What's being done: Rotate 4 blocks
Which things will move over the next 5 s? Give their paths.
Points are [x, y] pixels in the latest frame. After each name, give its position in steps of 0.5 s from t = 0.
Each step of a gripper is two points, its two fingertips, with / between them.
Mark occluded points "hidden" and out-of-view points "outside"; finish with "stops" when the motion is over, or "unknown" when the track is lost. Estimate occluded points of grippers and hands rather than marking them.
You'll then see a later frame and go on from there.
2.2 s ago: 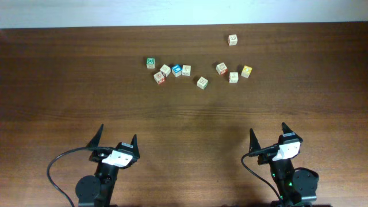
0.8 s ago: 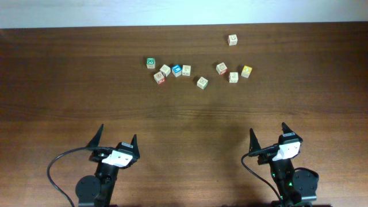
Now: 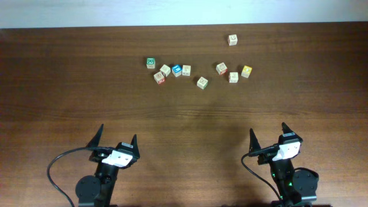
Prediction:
cream wooden letter block: [233, 77] [233, 77] [233, 77] [233, 77] [233, 77] [233, 77] hidden [232, 87] [226, 105] [222, 114] [220, 116]
robot's left gripper: [104, 125]/[134, 135] [105, 124]/[136, 134] [102, 114]/[135, 126] [106, 79]/[136, 92] [114, 75]/[141, 86] stops
robot's right gripper: [252, 129]/[281, 123] [252, 128]/[282, 123] [258, 114]/[290, 106] [250, 80]/[279, 74] [229, 71]/[249, 70] [224, 74]/[238, 74] [229, 74]/[238, 74] [231, 79]/[235, 79] [226, 113]/[230, 113] [218, 109]/[223, 109] [214, 107]/[223, 108]

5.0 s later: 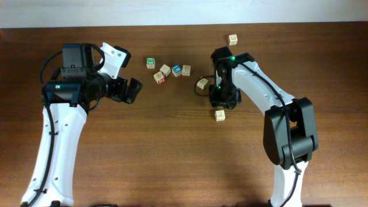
wooden block with green side: [202, 83] [202, 83] hidden [204, 101] [206, 114] stops
robot's right gripper: [214, 107]/[223, 108] [201, 77]/[212, 80] [200, 81]/[206, 83] [200, 100]/[207, 101] [202, 114]/[208, 114] [203, 115]/[212, 114] [193, 94]/[204, 93] [182, 61]/[193, 62] [184, 66]/[191, 66] [183, 67]/[192, 67] [180, 68]/[192, 69]

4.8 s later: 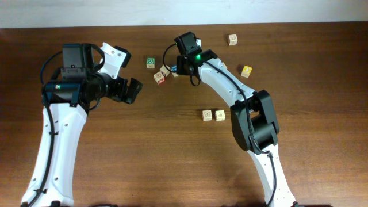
pale wooden picture block: hidden hidden [191, 82] [191, 96] [191, 114] stops
robot's right gripper: [183, 67]/[191, 67] [181, 71]/[192, 71] [186, 72]/[192, 71] [191, 102]/[196, 101] [188, 115]/[195, 114] [177, 99]/[188, 98] [165, 66]/[178, 63] [169, 70]/[181, 67] [173, 71]/[181, 69] [177, 79]/[182, 78] [177, 112]/[183, 111]

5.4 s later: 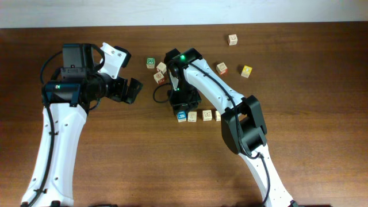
cream wooden letter block: [220, 116] [220, 116] [220, 116] [220, 116] [220, 116] [220, 116] [220, 116] [220, 116] [219, 116] [216, 116] [207, 116]
wooden block with green side: [207, 116] [207, 116] [207, 116] [207, 116] [207, 116] [207, 116] [207, 116] [207, 116] [207, 116] [206, 116] [199, 116]
robot's left gripper: [115, 75]/[141, 86] [115, 75]/[141, 86] [115, 75]/[141, 86] [115, 75]/[141, 86] [122, 76]/[146, 86] [132, 96]/[152, 94] [143, 115]/[162, 111] [151, 110]/[165, 107] [166, 114]/[176, 113] [165, 114]/[176, 113] [162, 114]/[178, 112]
robot's right gripper: [175, 115]/[185, 113] [170, 81]/[181, 78] [215, 99]/[228, 97] [245, 107]/[254, 109] [243, 105]/[252, 107] [237, 107]/[245, 109] [237, 107]/[246, 109] [233, 110]/[240, 112] [232, 114]/[238, 115] [221, 116]/[228, 117] [215, 116]/[221, 116]

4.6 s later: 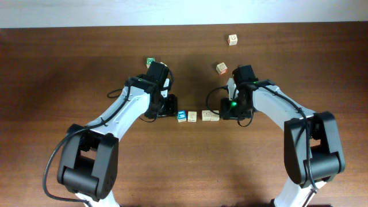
cream wooden letter block: [215, 116] [205, 116] [200, 117] [200, 117] [200, 117] [200, 117] [200, 117] hidden hidden hidden hidden
wooden block with green side: [206, 116] [197, 117] [191, 117] [191, 117] [191, 117] [191, 117] [191, 117] [191, 117] hidden hidden hidden
pale wooden picture block: [192, 117] [186, 117] [183, 118] [183, 118] [183, 118] [183, 118] [183, 118] [183, 118] hidden hidden hidden
blue-topped wooden block: [182, 116] [177, 117] [174, 117] [174, 117] [174, 117] [174, 117] [174, 117] [174, 118] hidden hidden hidden
robot's left gripper: [163, 114]/[178, 112] [163, 114]/[177, 112] [163, 115]/[177, 113] [159, 112]/[159, 112] [135, 103]/[135, 103] [128, 104]/[128, 104] [128, 105]/[128, 105] [128, 105]/[128, 105] [118, 105]/[118, 105] [97, 111]/[97, 111] [97, 113]/[97, 113]
robot's right gripper: [220, 116]/[226, 117] [215, 116]/[221, 116] [205, 118]/[212, 117] [205, 109]/[211, 109] [177, 101]/[183, 99] [177, 106]/[183, 104] [175, 108]/[182, 106] [173, 111]/[180, 109] [160, 103]/[166, 101] [157, 121]/[162, 118] [162, 118]/[167, 116]

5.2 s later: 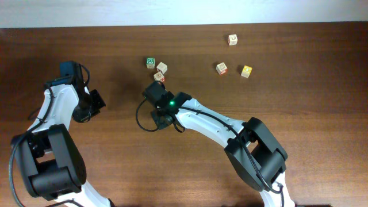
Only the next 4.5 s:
robot's left gripper: [97, 114]/[97, 114] [99, 114]/[99, 114] [134, 116]/[134, 116] [155, 118]/[155, 118] [161, 116]/[161, 116] [164, 117]/[164, 117] [170, 118]/[170, 118] stops
robot's right gripper: [163, 118]/[168, 115] [160, 104]/[166, 102] [221, 82]/[227, 82] [214, 112]/[218, 112] [213, 115]/[213, 115] [207, 116]/[208, 116] [208, 116]/[208, 116] [207, 119]/[207, 119] stops

